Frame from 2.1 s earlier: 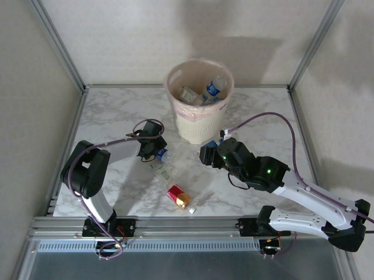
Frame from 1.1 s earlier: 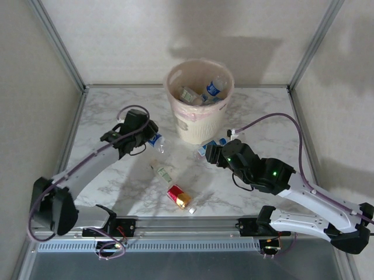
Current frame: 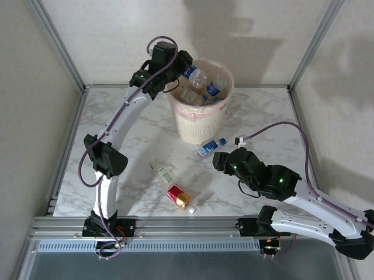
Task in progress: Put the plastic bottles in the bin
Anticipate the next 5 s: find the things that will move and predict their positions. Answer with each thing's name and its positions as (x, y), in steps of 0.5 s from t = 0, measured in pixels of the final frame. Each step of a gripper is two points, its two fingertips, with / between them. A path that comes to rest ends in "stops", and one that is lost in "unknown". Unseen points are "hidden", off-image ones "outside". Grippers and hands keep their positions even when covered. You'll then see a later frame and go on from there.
clear bottle with blue label: (189, 71) (197, 85) stops
clear bottle with green cap: (162, 173) (162, 173) (162, 173) (162, 173) (162, 173) (163, 173) (164, 173) (161, 162) (161, 125) (175, 77) (189, 85)
robot's left gripper: (180, 67)/(188, 58) (181, 65)/(195, 52) (144, 91)/(161, 80) (137, 158)/(152, 150) (150, 168)/(164, 159) (157, 174)/(170, 166) (161, 174)/(171, 167) (159, 166)/(169, 160) (154, 130)/(163, 122) (172, 71)/(183, 62) (179, 77)/(193, 68)
robot's right gripper: (217, 155)/(232, 157) (217, 156)/(232, 158) (211, 158)/(229, 160) (202, 161)/(220, 161) (205, 161)/(223, 161) (204, 163)/(223, 163) (206, 164)/(224, 164) (211, 162)/(229, 163) (215, 157)/(233, 159) (216, 157)/(233, 159) (219, 157)/(235, 160)

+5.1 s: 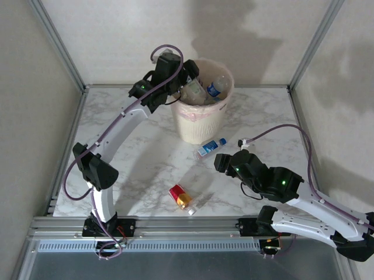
bottle with red and gold label: (182, 198) (182, 198) (182, 198) (182, 198) (181, 199) (188, 173) (199, 131) (210, 89) (211, 77) (207, 87) (206, 90)
robot's left gripper: (178, 78)/(193, 68) (150, 82)/(166, 70) (130, 125)/(148, 113) (127, 139)/(145, 127) (129, 140)/(144, 128) (131, 144)/(146, 133) (132, 143)/(146, 133) (136, 143)/(149, 133) stops
robot's right gripper: (219, 157)/(236, 160) (206, 162)/(225, 162) (176, 191)/(196, 184) (169, 197)/(187, 188) (171, 198)/(185, 190) (172, 194)/(183, 189) (165, 170)/(176, 167) (201, 85)/(213, 87) (208, 65)/(219, 69) (204, 70)/(221, 76) (220, 69)/(231, 73)

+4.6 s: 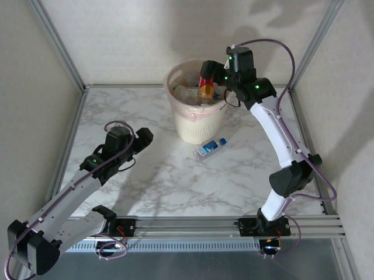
robot's left gripper: (135, 143)/(148, 133) (135, 143)/(148, 133) (135, 144)/(148, 134) (134, 145)/(147, 135) (133, 144)/(146, 134) (132, 144)/(145, 133) (131, 144)/(143, 134) stops
robot's right gripper: (205, 69)/(223, 75) (218, 71)/(229, 75) (197, 82)/(207, 84) (202, 75)/(212, 77) (219, 80)/(240, 87) (218, 141)/(236, 150) (201, 151)/(218, 160) (199, 153)/(216, 163) (213, 153)/(231, 162) (206, 152)/(225, 158) (204, 148)/(222, 155)

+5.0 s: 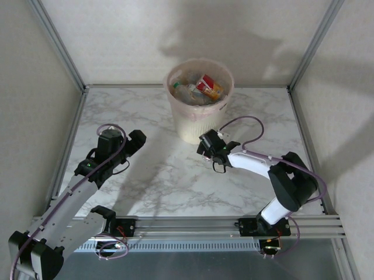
clear bottle with blue cap and label: (213, 147) (215, 148) (235, 140) (226, 84) (201, 73) (198, 77) (195, 85) stops
robot's left gripper: (129, 146)/(141, 135) (127, 146)/(140, 135) (128, 146)/(140, 135) (129, 146)/(141, 135) (129, 143)/(141, 132) (129, 143)/(141, 132) (128, 142)/(140, 131) (107, 129)/(125, 117) (85, 153)/(105, 141) (83, 151)/(101, 138) (99, 140)/(119, 133)
robot's right gripper: (204, 148)/(222, 155) (210, 151)/(220, 155) (226, 150)/(235, 154) (225, 87)/(236, 90) (189, 85)/(201, 85) (196, 79)/(210, 79) (194, 82)/(217, 82) (236, 101)/(262, 106) (263, 143)/(284, 153) (271, 140)/(290, 150) (257, 134)/(277, 139)

